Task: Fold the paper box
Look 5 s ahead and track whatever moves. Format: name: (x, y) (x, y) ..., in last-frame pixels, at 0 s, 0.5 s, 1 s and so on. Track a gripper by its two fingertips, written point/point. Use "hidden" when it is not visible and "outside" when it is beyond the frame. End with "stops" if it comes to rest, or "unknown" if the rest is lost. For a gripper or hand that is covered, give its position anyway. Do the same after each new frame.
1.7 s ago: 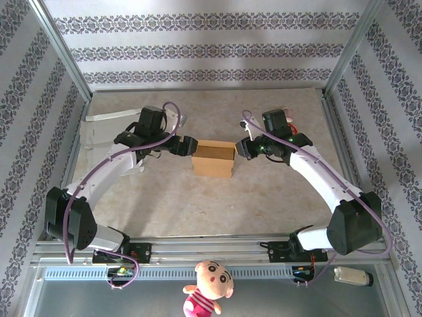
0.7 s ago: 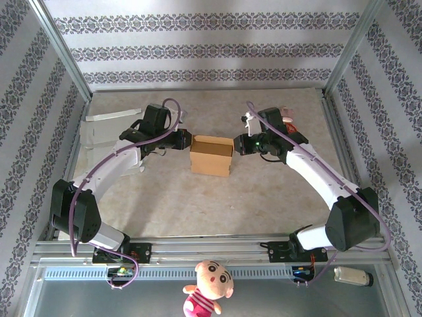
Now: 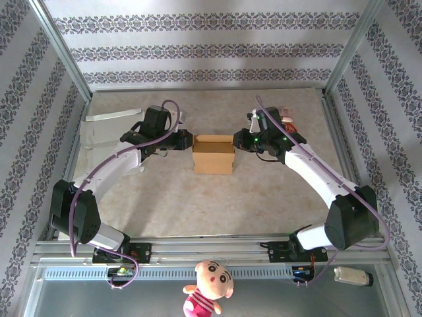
robot's left gripper: (193, 140)/(194, 140) (193, 140)/(193, 140) (193, 140)/(194, 140) (194, 140)/(195, 140) (193, 140)/(194, 140) (190, 147)/(195, 148) (183, 143)/(192, 144) (193, 142)/(196, 142) (192, 146)/(197, 145) (192, 149)/(197, 148) (188, 149)/(198, 147)
robot's right gripper: (233, 142)/(235, 142) (235, 142)/(236, 142) (234, 142)/(235, 143) (235, 143)/(236, 143) (235, 143)/(236, 143) (231, 149)/(236, 149) (230, 147)/(241, 148) (233, 146)/(235, 146) (232, 150)/(238, 150) (232, 148)/(238, 148) (232, 145)/(240, 146)

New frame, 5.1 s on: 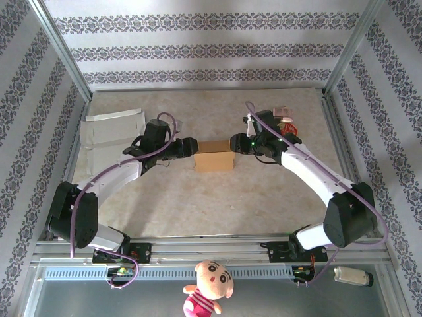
brown cardboard box: (214, 156) (213, 156) (214, 172) (216, 185) (217, 167) (219, 127) (217, 110) stops
robot's left gripper: (188, 149)/(198, 147) (190, 153)/(195, 151) (194, 152)/(196, 151) (180, 179)/(193, 174) (198, 186)/(207, 183) (202, 131)/(207, 128) (198, 116)/(208, 111) (183, 120)/(198, 115) (144, 135)/(165, 133) (124, 170)/(146, 164) (124, 171)/(146, 165)
robot's right gripper: (232, 144)/(240, 145) (232, 148)/(238, 149) (232, 149)/(237, 149) (239, 182)/(253, 183) (225, 186)/(233, 188) (228, 126)/(234, 130) (225, 109)/(234, 114) (230, 98)/(243, 105) (176, 132)/(191, 134) (133, 157)/(148, 156) (132, 157)/(140, 156)

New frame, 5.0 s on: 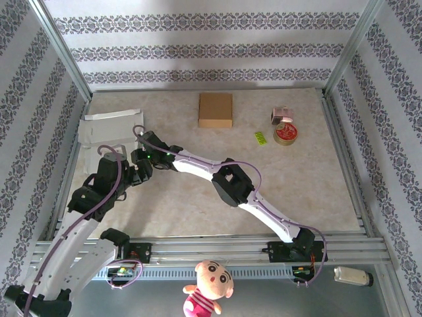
white and blue paper box: (111, 143) (140, 148) (174, 159) (200, 172) (209, 177) (210, 178) (211, 179) (215, 171) (220, 168) (221, 166) (223, 162)
robot's left gripper: (124, 171)/(146, 165) (126, 172)/(148, 165) (135, 172)/(156, 165) (150, 167)/(170, 161) (159, 161)/(175, 157) (169, 161)/(179, 158) (178, 162)/(179, 161) (183, 150)/(183, 150) (189, 145)/(189, 145) (190, 142)/(190, 142) (184, 137)/(193, 143)
robot's right gripper: (134, 157)/(139, 157) (152, 162)/(152, 162) (203, 176)/(203, 176) (239, 191)/(239, 191) (236, 195)/(242, 194) (249, 165)/(270, 166) (249, 136)/(270, 134) (238, 144)/(252, 128) (229, 142)/(235, 126) (230, 135)/(233, 127) (230, 131)/(230, 131)

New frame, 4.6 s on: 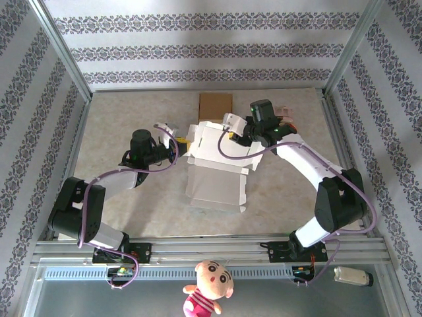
white and blue paper box: (221, 165) (223, 161) (225, 158) (226, 155) (227, 155) (227, 155) (226, 153) (227, 139) (226, 139) (218, 158) (222, 176)
robot's left gripper: (190, 142)/(190, 142) (183, 136)/(192, 142) (180, 131)/(184, 126) (200, 129)/(201, 122) (200, 130)/(202, 124) (199, 131)/(202, 122) (205, 135)/(207, 126) (209, 124)/(210, 120) (209, 126)/(210, 120) (174, 119)/(186, 113) (177, 139)/(182, 138)
robot's right gripper: (231, 134)/(233, 127) (229, 131)/(229, 131) (226, 127)/(226, 127) (224, 125)/(224, 125) (224, 127)/(224, 127) (225, 128)/(225, 128) (227, 126)/(227, 126) (228, 129)/(228, 129) (227, 135)/(227, 134) (226, 135)/(226, 135) (227, 146)/(227, 146)

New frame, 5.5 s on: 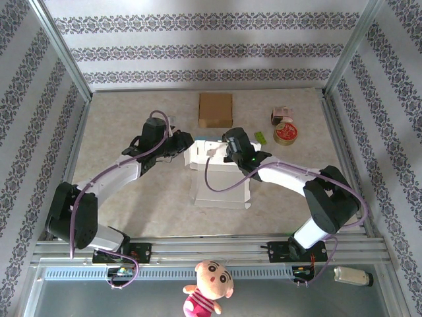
robot's left gripper: (192, 141)/(194, 140) (194, 142)/(195, 141) (185, 132)/(187, 131) (191, 138)/(191, 138) (199, 136)/(199, 136) (187, 138)/(190, 137) (187, 166)/(198, 165) (188, 165)/(199, 164) (196, 159)/(202, 159) (202, 162)/(208, 161) (193, 143)/(202, 142)

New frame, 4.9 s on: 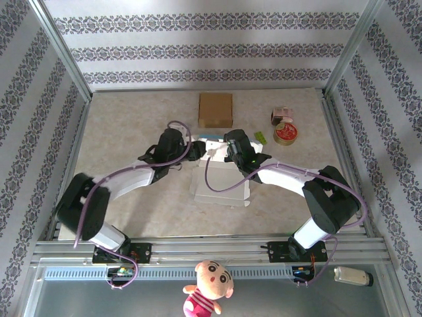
white and blue paper box: (223, 168) (223, 173) (224, 173) (224, 170) (223, 166) (223, 163) (223, 162) (223, 162) stops
robot's left gripper: (196, 147)/(204, 146) (167, 144)/(177, 143) (183, 147)/(188, 146) (194, 153)/(198, 152) (194, 151)/(199, 152) (184, 148)/(192, 154) (173, 141)/(181, 149) (184, 138)/(189, 146) (192, 140)/(195, 147) (195, 140)/(199, 146) (195, 139)/(201, 144)

